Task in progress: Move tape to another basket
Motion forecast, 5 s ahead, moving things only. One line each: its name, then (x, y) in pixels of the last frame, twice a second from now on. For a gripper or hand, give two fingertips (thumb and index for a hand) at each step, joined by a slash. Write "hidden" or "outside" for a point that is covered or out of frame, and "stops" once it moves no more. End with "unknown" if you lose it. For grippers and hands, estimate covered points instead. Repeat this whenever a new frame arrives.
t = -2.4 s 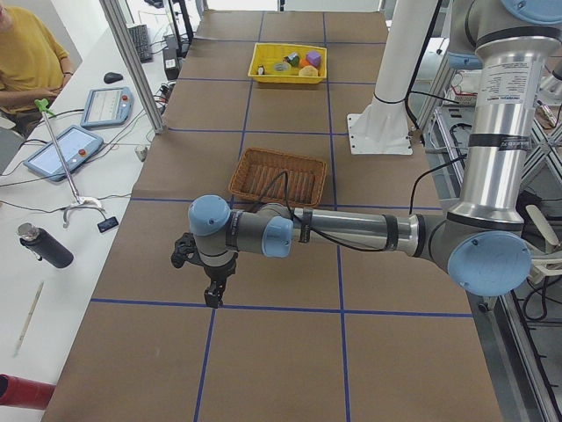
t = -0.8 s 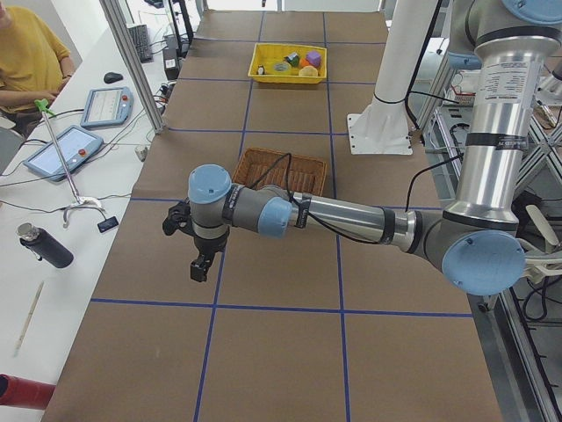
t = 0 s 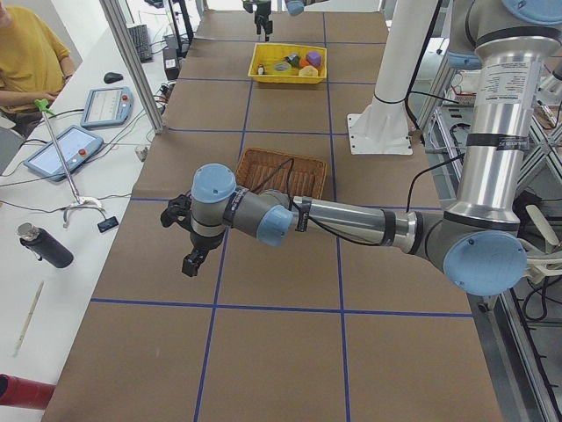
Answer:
yellow tape roll: (281, 68) (281, 68) (281, 68) (279, 66) (265, 53) (251, 40) (239, 37) (231, 52) (231, 65) (232, 77) (233, 84)
robot's left gripper: (193, 273)/(212, 248) (193, 273)/(212, 248) (194, 274)/(213, 249) (194, 275)/(213, 250) (194, 275)/(213, 250) (189, 269)/(209, 245) (181, 257)/(202, 234) (176, 220)/(198, 201) (192, 167)/(209, 147) (221, 126)/(235, 107) (234, 109)/(247, 89)
robot's right gripper: (270, 46)/(263, 39) (279, 61)/(272, 54) (284, 70)/(277, 64) (279, 71)/(277, 68) (270, 57)/(269, 55) (254, 34)/(253, 32) (239, 31)/(238, 29) (232, 48)/(231, 47) (231, 68)/(231, 67) (233, 82)/(233, 80) (236, 86)/(235, 84)

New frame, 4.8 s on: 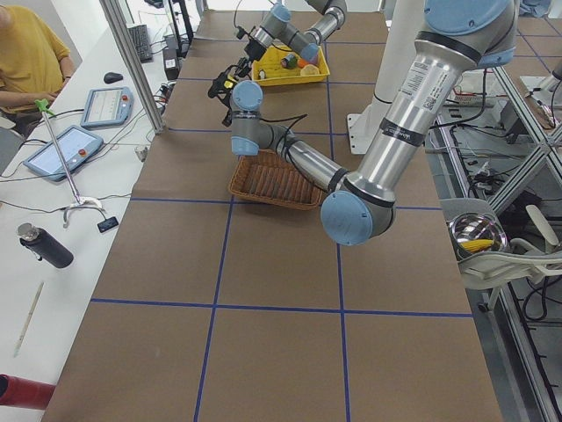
seated person's hand: (53, 95)/(56, 98) outside outside outside outside outside outside outside (4, 24)/(1, 19) (4, 22)/(1, 17) (15, 35)/(14, 32)
robot's left gripper: (231, 115)/(244, 96) (237, 104)/(250, 84) (237, 103)/(250, 83) (241, 104)/(253, 85) (246, 101)/(253, 90) (244, 102)/(251, 91) (248, 111)/(252, 98) (254, 126)/(255, 113) (261, 148)/(261, 134) (262, 161)/(262, 148) (265, 170)/(266, 157)
robot's right gripper: (234, 84)/(234, 83) (240, 90)/(239, 88) (247, 94)/(245, 93) (248, 94)/(246, 93) (252, 91)/(248, 89) (259, 86)/(253, 82) (242, 70)/(241, 61) (240, 39)/(238, 29) (248, 15)/(245, 6) (264, 3)/outside (276, 1)/outside

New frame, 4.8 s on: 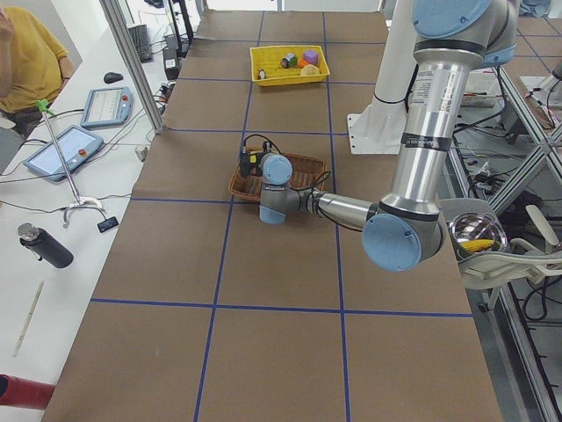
seated person's hand: (4, 21)/(1, 16) (35, 60)/(36, 60) (55, 89)/(60, 91) (49, 85)/(53, 88) (27, 54)/(28, 53) (6, 23)/(3, 17) (10, 28)/(9, 24) (31, 56)/(32, 55) (51, 84)/(55, 86) (55, 90)/(60, 93) (55, 90)/(60, 93)
robot's left gripper: (264, 166)/(264, 153) (267, 180)/(269, 165) (266, 190)/(270, 167) (239, 191)/(246, 167) (203, 205)/(217, 183) (182, 242)/(201, 221) (187, 281)/(206, 257) (213, 299)/(227, 271) (223, 301)/(234, 272) (220, 296)/(232, 266) (220, 295)/(233, 265)

